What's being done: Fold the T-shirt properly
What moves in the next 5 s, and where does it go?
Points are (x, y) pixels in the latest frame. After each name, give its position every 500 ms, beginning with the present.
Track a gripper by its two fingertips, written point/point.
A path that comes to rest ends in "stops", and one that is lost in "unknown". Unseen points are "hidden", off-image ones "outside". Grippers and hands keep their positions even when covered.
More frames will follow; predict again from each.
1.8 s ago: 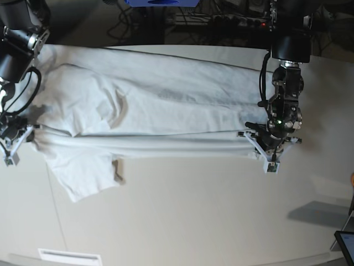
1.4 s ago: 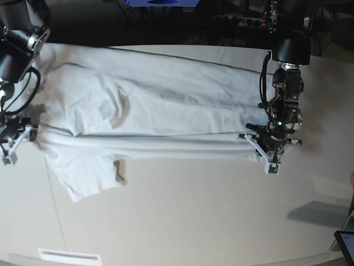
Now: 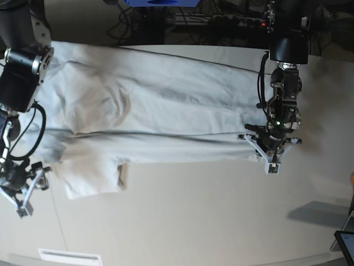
white T-shirt: (144, 112) (144, 112) (144, 112) (144, 112) (145, 111) (146, 110) (146, 109) (148, 103) stops
robot's left gripper: (262, 146)/(260, 146) (261, 145)/(259, 145) (262, 145)/(259, 145) (262, 145)/(259, 145) (262, 145)/(259, 145) (262, 145)/(259, 145) (262, 145)/(260, 145) (261, 145)/(258, 144) (268, 153)/(266, 153) (266, 145)/(264, 145) (267, 145)/(265, 145)
robot's right gripper: (48, 185)/(33, 189) (74, 195)/(60, 196) (82, 196)/(67, 196) (87, 184)/(72, 184) (85, 182)/(84, 182) (77, 185)/(77, 185) (59, 181)/(58, 181) (44, 159)/(43, 159) (35, 138)/(35, 138) (34, 129)/(33, 129) (61, 161)/(38, 167)

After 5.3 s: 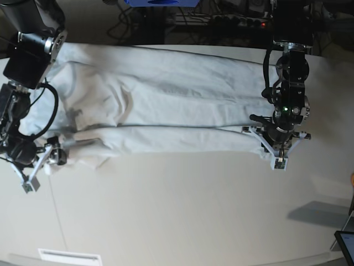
white T-shirt: (150, 103) (150, 103) (150, 103) (150, 103) (150, 107) (155, 95) (157, 93) (158, 91) stops
robot's left gripper: (267, 145)/(265, 145) (267, 145)/(265, 144) (267, 145)/(265, 144) (267, 145)/(265, 144) (269, 150)/(267, 150) (273, 137)/(271, 136) (274, 128)/(272, 128) (274, 117)/(272, 116) (275, 108)/(273, 107) (273, 110)/(270, 108) (301, 123)/(286, 121)
robot's right gripper: (67, 161)/(47, 165) (69, 168)/(49, 170) (68, 169)/(49, 171) (67, 170)/(66, 170) (46, 173)/(44, 173) (50, 134)/(49, 134) (55, 115)/(54, 116) (58, 104)/(56, 105) (60, 93)/(58, 93) (65, 94)/(50, 97) (45, 110)/(30, 112)

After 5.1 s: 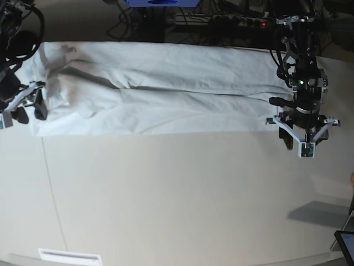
white T-shirt: (158, 89) (158, 89) (159, 91) (159, 104) (144, 111) (125, 116) (110, 119) stops
robot's left gripper: (306, 138)/(289, 137) (266, 124)/(266, 123) (261, 99)/(261, 99) (261, 110)/(260, 110) (233, 123)/(232, 123) (208, 123)/(208, 123) (197, 120)/(197, 120) (218, 133)/(218, 133) (232, 131)/(231, 131) stops
robot's right gripper: (46, 117)/(31, 120) (62, 100)/(60, 100) (67, 92)/(66, 92) (64, 110)/(63, 110) (38, 127)/(37, 127) (19, 130)/(19, 130) (8, 132)/(7, 132) (7, 144)/(6, 144) (7, 144)/(7, 144) (4, 136)/outside (4, 122)/(4, 122)

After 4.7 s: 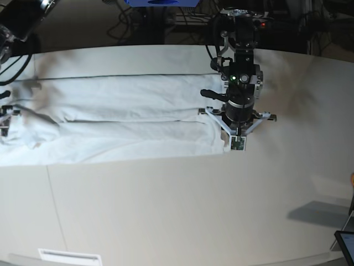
white T-shirt: (110, 119) (110, 119) (110, 119) (110, 119) (110, 119) (110, 119) (110, 119) (110, 119) (110, 119) (117, 118) (114, 120)
robot's left gripper: (231, 133)/(231, 133) (234, 132)/(234, 132) (262, 132)/(262, 132) (282, 121)/(270, 125) (280, 109)/(254, 118) (262, 108)/(240, 109) (237, 114)/(212, 112) (217, 123)/(197, 121) (211, 118)/(203, 118) (210, 117)/(208, 118) (207, 129)/(204, 129)
robot's right gripper: (8, 134)/outside (12, 113)/(11, 113) (6, 120)/(6, 120) (12, 125)/(11, 125) (12, 122)/(12, 122) (13, 120)/(12, 120) (23, 123)/(22, 123) (23, 123)/(22, 123) (23, 124)/(22, 124) (23, 124)/(22, 124) (25, 120)/(24, 121)

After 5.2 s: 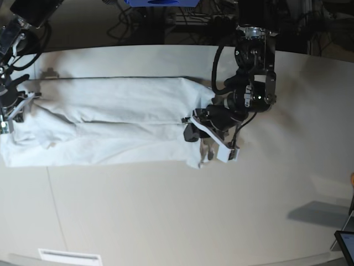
white T-shirt: (109, 121) (95, 121) (94, 122) (93, 122) (92, 123) (88, 123) stops
robot's left gripper: (187, 133)/(184, 133) (154, 124)/(151, 124) (142, 129)/(138, 129) (140, 129)/(137, 128) (140, 134)/(134, 133) (121, 134)/(112, 133) (104, 152)/(95, 150) (156, 133)/(156, 133) (219, 127)/(219, 127) (265, 106)/(265, 106) (266, 107)/(266, 107)
robot's right gripper: (25, 121)/(24, 121) (25, 121)/(24, 121) (25, 121)/(24, 121) (25, 121)/(24, 121) (25, 121)/(24, 121) (25, 121)/(24, 121) (25, 120)/(24, 120) (30, 128)/(30, 128) (85, 123)/(85, 123) (135, 124)/(135, 125) (135, 117)/(134, 117)

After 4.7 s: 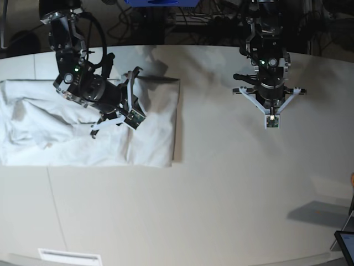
white T-shirt: (88, 122) (88, 122) (88, 122) (88, 122) (88, 122) (88, 122) (88, 122) (88, 122) (88, 122) (89, 122) (96, 121)
robot's left gripper: (266, 106)/(266, 106) (267, 107)/(267, 107) (267, 106)/(267, 106) (262, 105)/(262, 105) (255, 108)/(255, 108) (208, 145)/(208, 145) (169, 138)/(162, 136) (171, 130)/(163, 127) (177, 140)/(156, 132) (178, 125)/(159, 118) (195, 119)/(176, 111)
robot's right gripper: (145, 116)/(144, 116) (119, 119)/(119, 119) (101, 137)/(100, 137) (131, 140)/(131, 140) (111, 141)/(110, 141) (68, 155)/(68, 156) (51, 142)/(50, 142) (51, 139)/(51, 139) (52, 135)/(52, 135) (44, 134)/(44, 134) (19, 130)/(11, 130)

